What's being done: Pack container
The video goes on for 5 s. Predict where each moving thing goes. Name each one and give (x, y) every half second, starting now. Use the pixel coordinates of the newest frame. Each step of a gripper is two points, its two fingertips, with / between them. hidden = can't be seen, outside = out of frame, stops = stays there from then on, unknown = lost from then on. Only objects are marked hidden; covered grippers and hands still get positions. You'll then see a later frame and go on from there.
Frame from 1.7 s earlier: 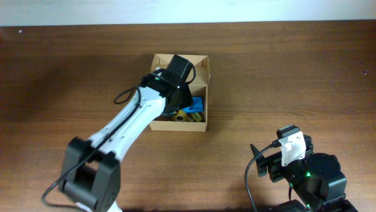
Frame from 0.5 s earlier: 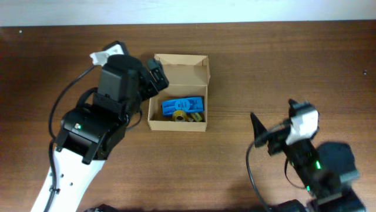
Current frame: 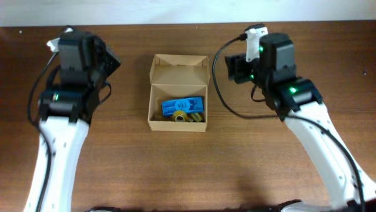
cardboard box with hinged lid: (179, 93) (179, 93) (176, 89) (173, 84) (170, 92) (170, 105) (170, 106) (169, 106) stops
blue plastic item: (183, 106) (183, 106) (181, 102) (178, 99) (176, 102) (175, 104) hidden hidden hidden hidden hidden
yellow tape roll: (180, 117) (180, 117) (176, 113) (172, 111) (169, 113) (167, 115) hidden hidden hidden hidden hidden
robot's left gripper: (100, 58)/(108, 51) (124, 67)/(124, 67) (153, 79)/(153, 79) (147, 67)/(147, 67) (153, 44)/(153, 44) (165, 57)/(165, 57) (127, 78)/(127, 78) (122, 80)/(122, 80) (102, 82)/(130, 67) (85, 92)/(117, 76) (81, 127)/(117, 116)
robot's right gripper: (228, 57)/(249, 53) (238, 72)/(238, 72) (201, 80)/(201, 80) (196, 69)/(196, 69) (193, 60)/(193, 60) (190, 92)/(190, 92) (177, 112)/(177, 112) (173, 114)/(173, 114) (151, 94)/(177, 80) (211, 80)/(240, 68) (246, 128)/(278, 107)

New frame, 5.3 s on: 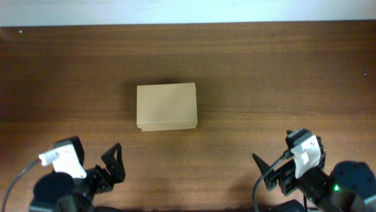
robot's left gripper: (85, 154)/(119, 145) (88, 161)/(120, 155) (88, 160)/(121, 155) (80, 153)/(113, 144) (82, 159)/(113, 149) (94, 159)/(126, 158) (88, 161)/(120, 159) stops
robot's right gripper: (254, 154)/(286, 133) (252, 159)/(282, 139) (252, 159)/(282, 139) (252, 160)/(282, 139) (252, 160)/(282, 139) (252, 160)/(282, 139) (252, 160)/(282, 139) (252, 160)/(282, 139) (254, 150)/(286, 137) (259, 152)/(289, 147) (260, 154)/(289, 152)

